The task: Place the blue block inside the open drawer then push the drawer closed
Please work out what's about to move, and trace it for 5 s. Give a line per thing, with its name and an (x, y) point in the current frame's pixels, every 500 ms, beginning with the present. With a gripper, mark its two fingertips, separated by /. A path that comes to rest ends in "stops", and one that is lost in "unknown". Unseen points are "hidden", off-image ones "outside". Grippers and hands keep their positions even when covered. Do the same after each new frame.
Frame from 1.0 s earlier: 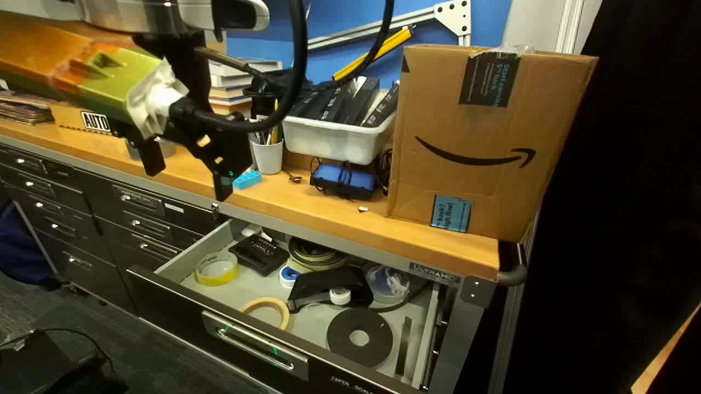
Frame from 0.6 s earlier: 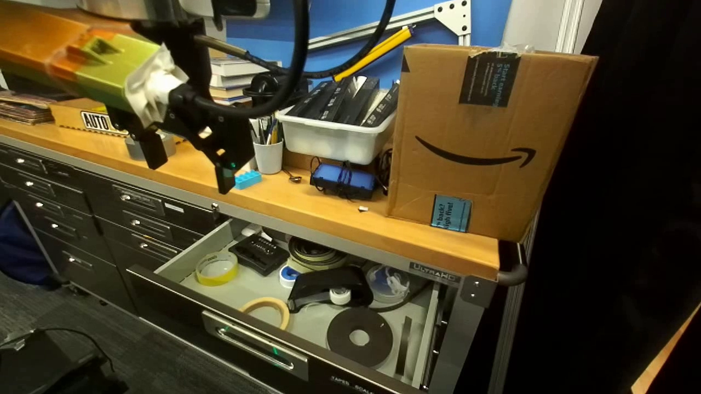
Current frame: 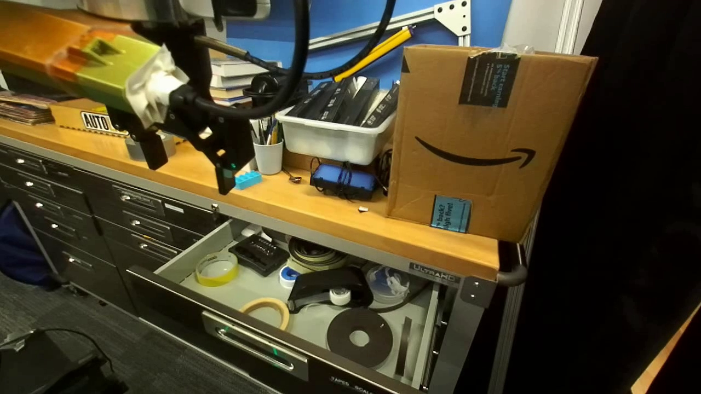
blue block: (248, 180) (248, 180) (248, 180) (248, 180) (248, 180) (248, 180) (248, 180) (248, 183) (248, 203) (249, 237) (249, 271)
gripper: (227, 191)/(163, 169) (226, 193)/(162, 171) (225, 195)/(171, 180) (238, 194)/(196, 184) (256, 192)/(222, 183) (259, 195)/(228, 186) (257, 193)/(227, 185) (250, 189)/(237, 185) (247, 208)/(235, 204) (245, 269)/(234, 262) (250, 289)/(224, 273)

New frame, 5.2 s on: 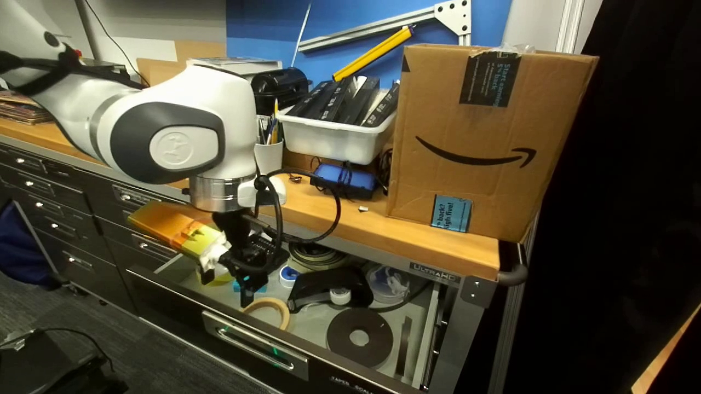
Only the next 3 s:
blue block: (250, 285) (251, 283) (256, 278) (276, 256) (290, 242) hidden hidden
black drawer with metal handle: (299, 304) (299, 304) (304, 299) (324, 276) (339, 256) (343, 248) (343, 248)
gripper: (246, 303)/(210, 283) (218, 359)/(173, 334) (229, 352)/(193, 329) (254, 299)/(228, 279) (294, 253)/(271, 237) (284, 253)/(263, 238) (228, 289)/(202, 273)

